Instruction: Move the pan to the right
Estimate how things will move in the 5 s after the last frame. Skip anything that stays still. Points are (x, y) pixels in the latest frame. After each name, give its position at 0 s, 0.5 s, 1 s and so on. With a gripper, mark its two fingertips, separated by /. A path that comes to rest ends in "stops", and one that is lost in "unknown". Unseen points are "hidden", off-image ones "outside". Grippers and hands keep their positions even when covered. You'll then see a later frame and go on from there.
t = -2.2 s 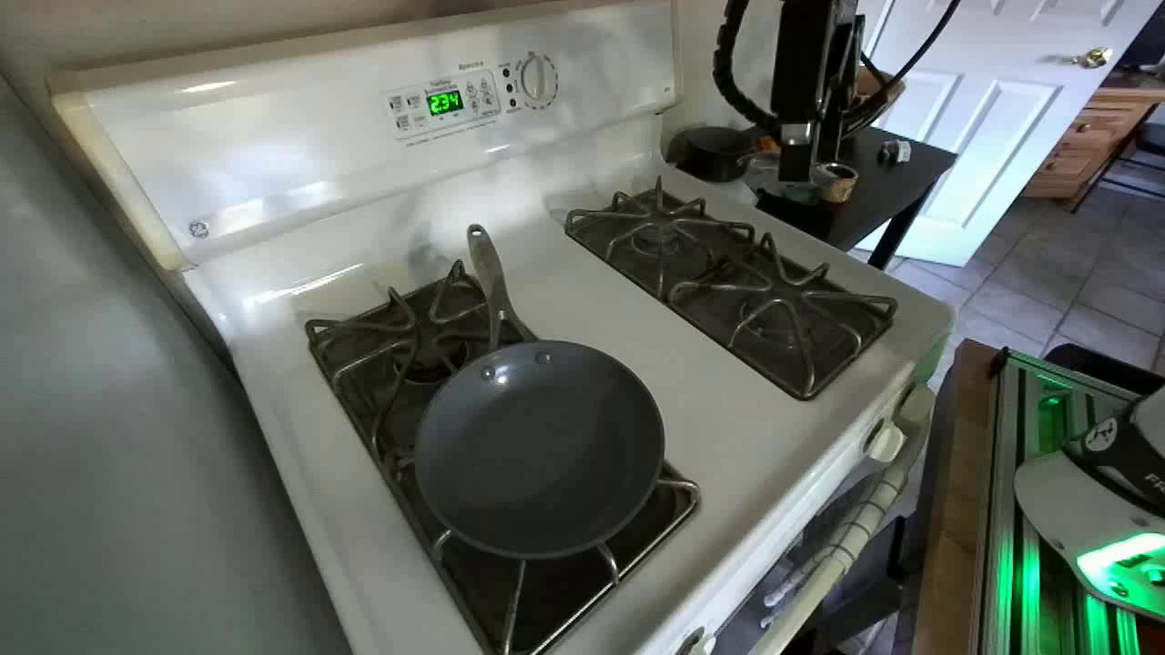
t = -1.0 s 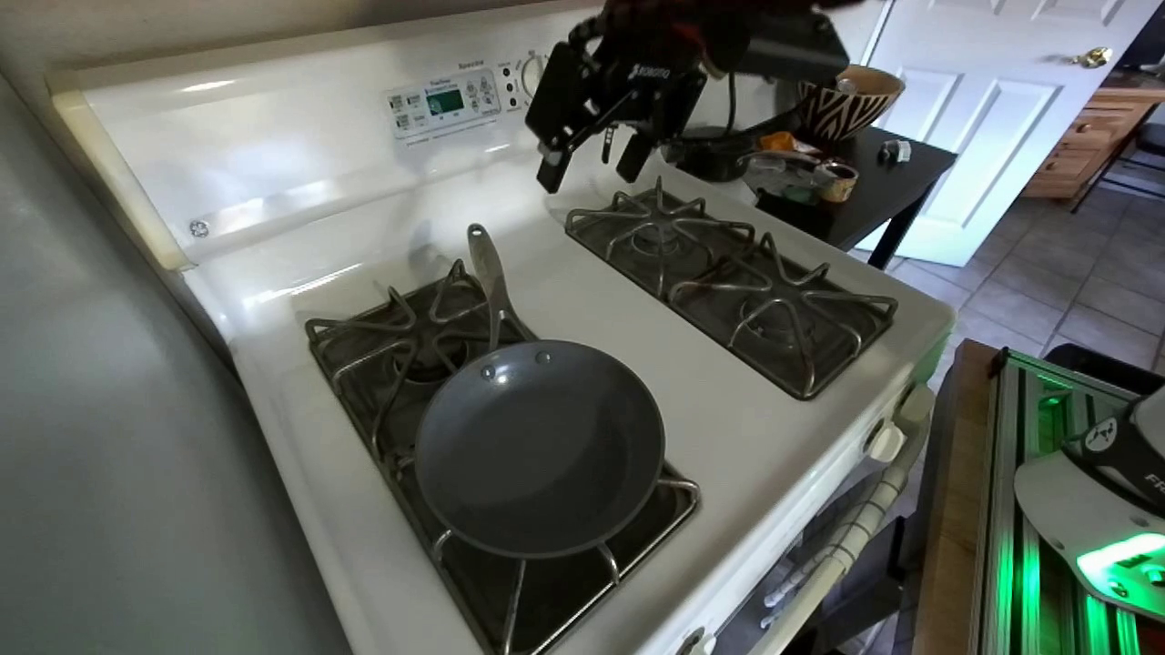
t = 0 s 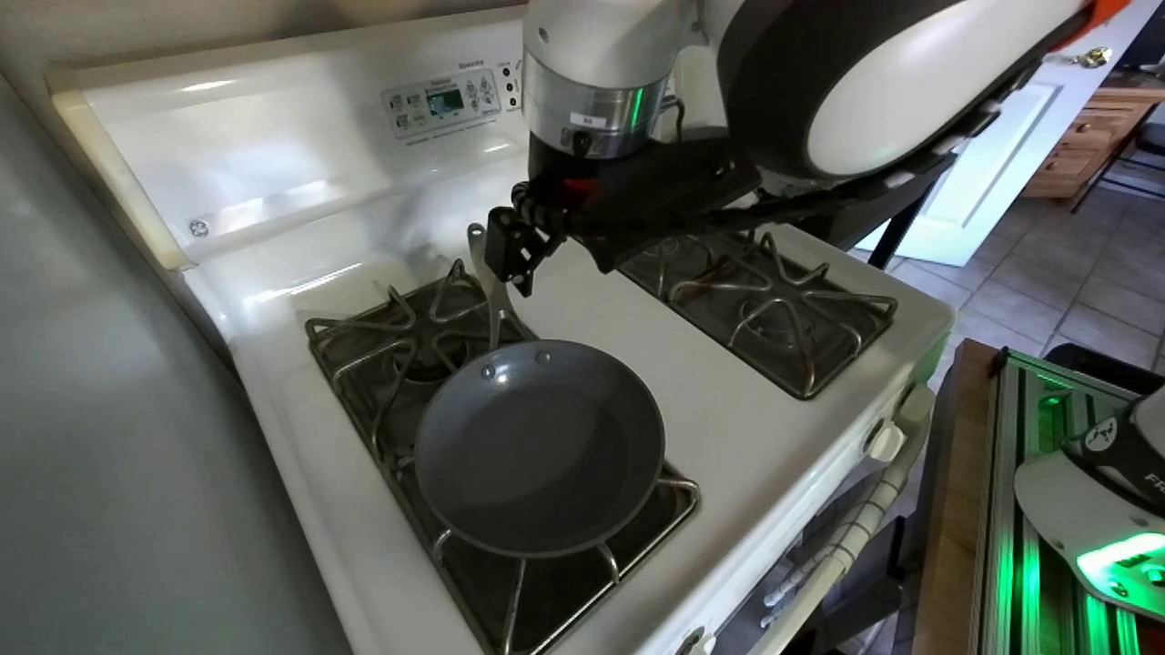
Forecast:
gray frying pan: (537, 433) (537, 433) (537, 433) (537, 433) (537, 433) (539, 433) (542, 433) (545, 428) (552, 411) stops
gripper: (596, 248)/(526, 287) (555, 269)/(484, 308) (537, 293)/(465, 331) (534, 310)/(466, 344) (532, 328)/(475, 357) (528, 333)/(482, 356) (516, 335)/(486, 348) (515, 330)/(489, 341) (529, 310)/(509, 317) (536, 302)/(519, 307) (541, 295)/(525, 299)

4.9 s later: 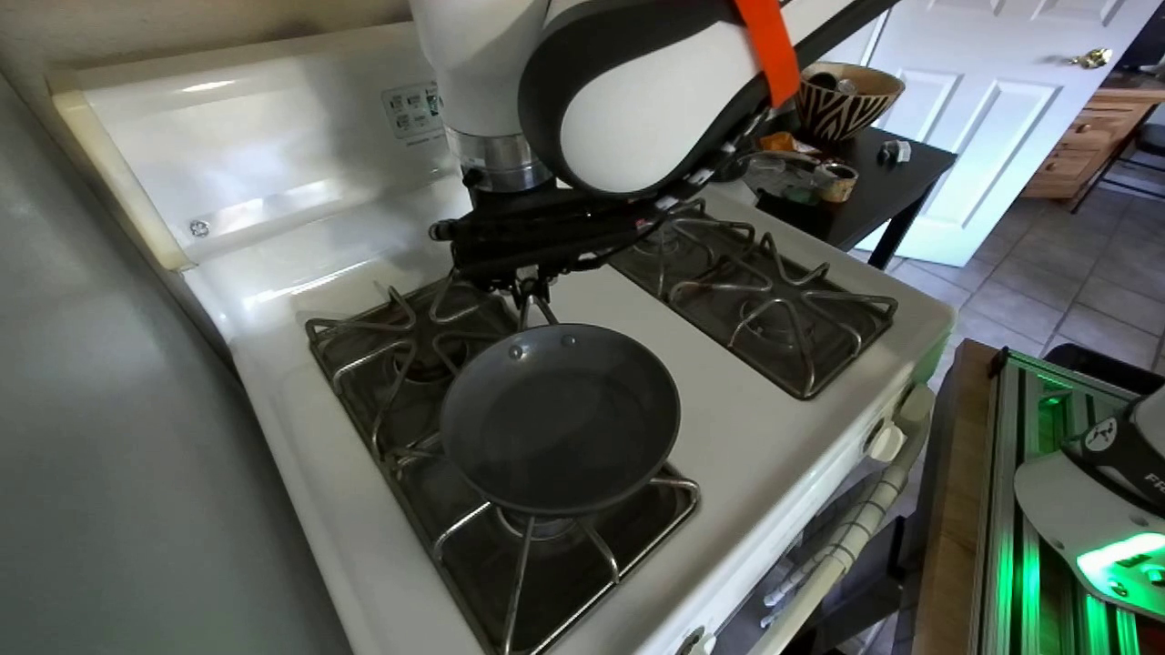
gray frying pan: (557, 406) (557, 401) (560, 391) (564, 381) (576, 371) (601, 366) (622, 368) (631, 367) (647, 367) (659, 369) (668, 368)
gripper: (540, 297)/(524, 301) (543, 290)/(527, 293) (550, 282)/(535, 285) (561, 274)/(545, 277) (571, 273)/(555, 275) (586, 279)/(571, 281) (594, 284)/(579, 286) (606, 283)/(591, 285) (634, 284)/(620, 286) (648, 285)/(633, 288) (660, 286)/(646, 289)

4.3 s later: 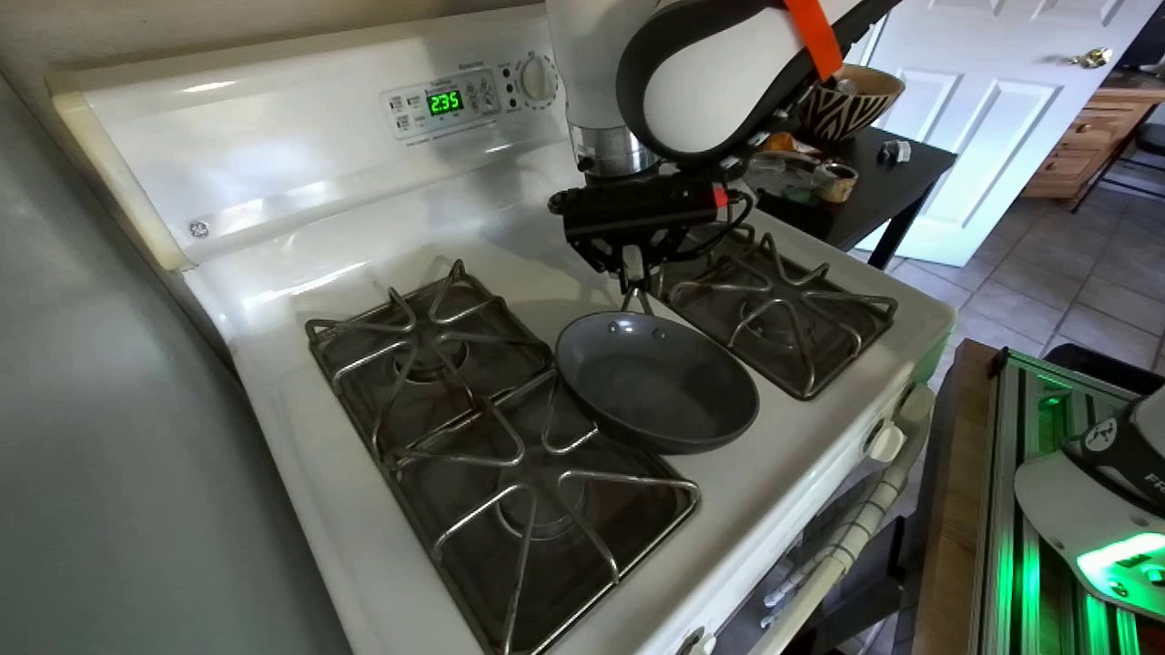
gray frying pan: (655, 369) (665, 369) (674, 368) (683, 365) stops
gripper: (644, 286)/(629, 288) (657, 286)/(643, 288) (660, 286)/(646, 288) (671, 277)/(657, 279) (677, 265)/(662, 267) (685, 268)/(641, 275) (697, 277)/(631, 288) (685, 295)/(646, 302) (663, 300)/(662, 300) stops

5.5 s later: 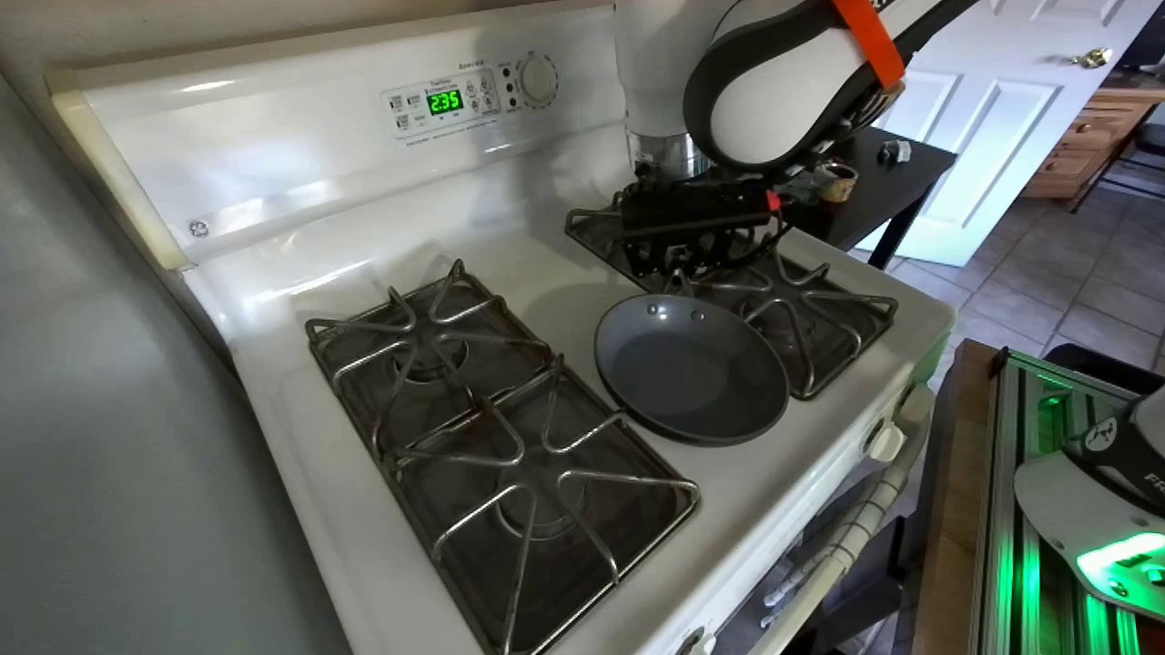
gray frying pan: (692, 357) (696, 356) (697, 342) (699, 333) (701, 324) (699, 318) (697, 316) (695, 313) (710, 310) (724, 306) (734, 301)
gripper: (680, 286)/(680, 286) (701, 281)/(701, 281) (710, 268)/(710, 268) (721, 259)/(721, 259) (724, 256)/(724, 256) (722, 251)/(722, 251) (721, 249)/(721, 249) (717, 246)/(717, 246) (734, 237)/(734, 237) (740, 239)/(740, 239) (753, 232)/(753, 232)

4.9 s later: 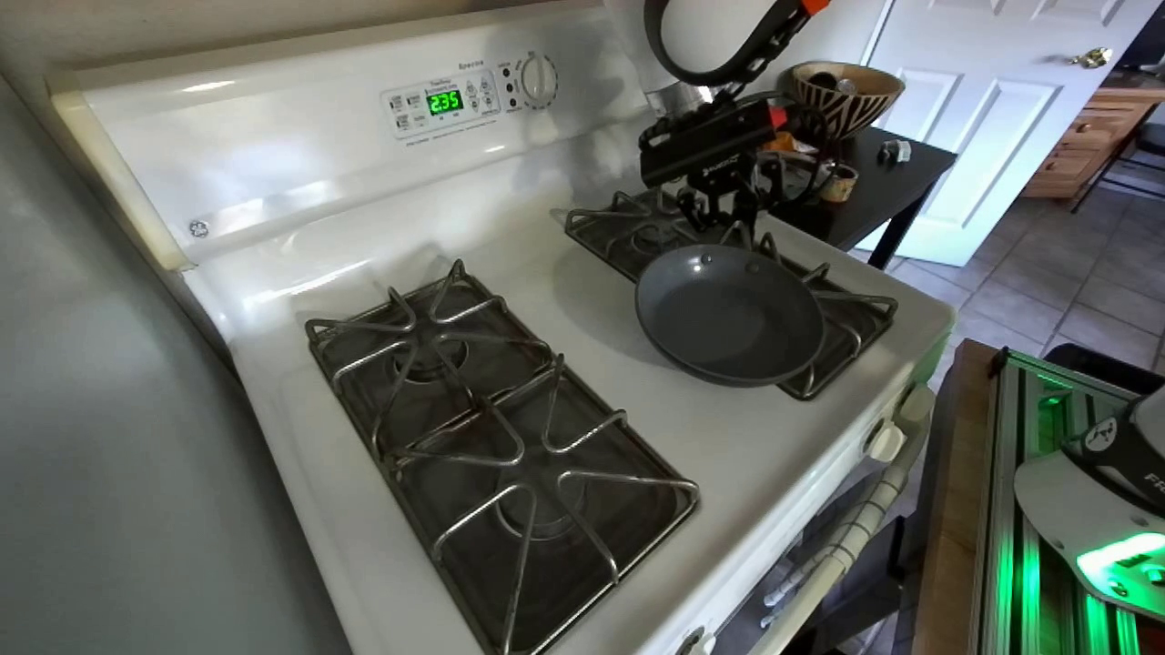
gray frying pan: (730, 304) (746, 294) (763, 283) (777, 274) (785, 270) (791, 266) stops
gripper: (750, 235)/(750, 235) (761, 225)/(761, 225) (772, 221)/(772, 221) (778, 213)/(778, 213) (781, 212)/(781, 212) (787, 208)/(787, 208) (797, 201)/(784, 208) (813, 175)/(761, 198) (796, 150)/(733, 173) (758, 143)/(692, 156) (763, 153)/(702, 168)

